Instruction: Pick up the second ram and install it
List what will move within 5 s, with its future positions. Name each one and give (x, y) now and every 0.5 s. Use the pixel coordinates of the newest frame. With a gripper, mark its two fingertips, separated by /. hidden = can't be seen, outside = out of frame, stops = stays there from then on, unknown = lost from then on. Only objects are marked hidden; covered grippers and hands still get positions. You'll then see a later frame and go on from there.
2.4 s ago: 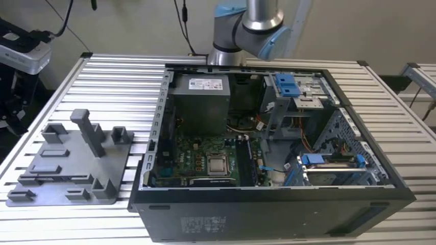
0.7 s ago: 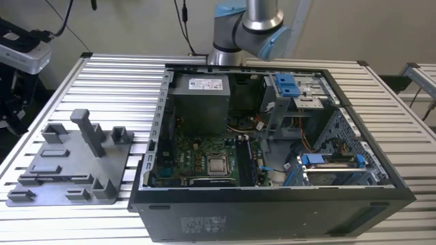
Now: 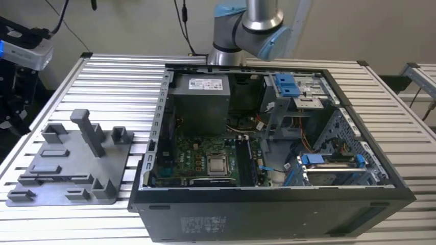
gripper: (25, 136)/(25, 136) (26, 136)/(26, 136) (27, 135)/(27, 136) (28, 134)/(28, 134) (29, 133)/(27, 135) (34, 128)/(22, 139) (36, 126)/(20, 141) (36, 127)/(20, 141) (37, 128)/(21, 142) (38, 129)/(23, 143) (39, 130)/(25, 144)

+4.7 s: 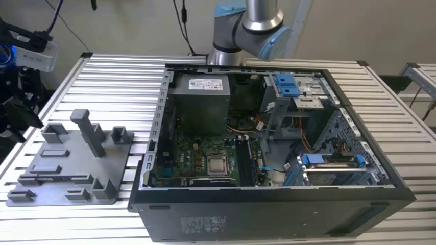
gripper: (39, 130)/(24, 144) (40, 130)/(25, 145) (41, 132)/(27, 146) (42, 133)/(28, 147) (42, 134)/(28, 148) (43, 135)/(30, 149) (45, 136)/(31, 151) (46, 138)/(32, 152) stops

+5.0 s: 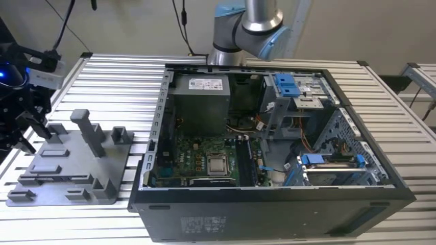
gripper: (47, 140)/(34, 154) (47, 141)/(34, 155) (48, 142)/(35, 156) (49, 144)/(36, 158) (50, 146)/(38, 160) (51, 148)/(39, 162) (52, 149)/(41, 163) stops

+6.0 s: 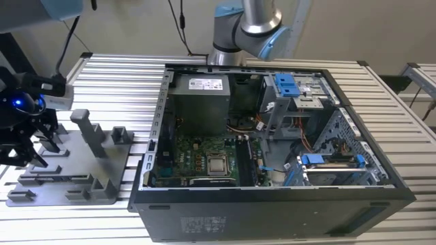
gripper: (56, 154)/(46, 168) (56, 154)/(46, 168) (57, 155)/(47, 169) (57, 155)/(47, 169) (58, 157)/(48, 171) (59, 157)/(49, 171) (59, 158)/(50, 172) (60, 160)/(51, 174) (60, 161)/(51, 175) stops

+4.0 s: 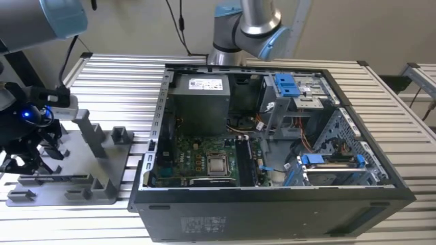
gripper: (60, 161)/(51, 175) (59, 163)/(50, 177) (58, 164)/(50, 178) (58, 164)/(50, 179) (59, 165)/(51, 179) (59, 165)/(51, 179) (60, 166)/(52, 180) (60, 167)/(52, 181) (61, 168)/(53, 182) stops

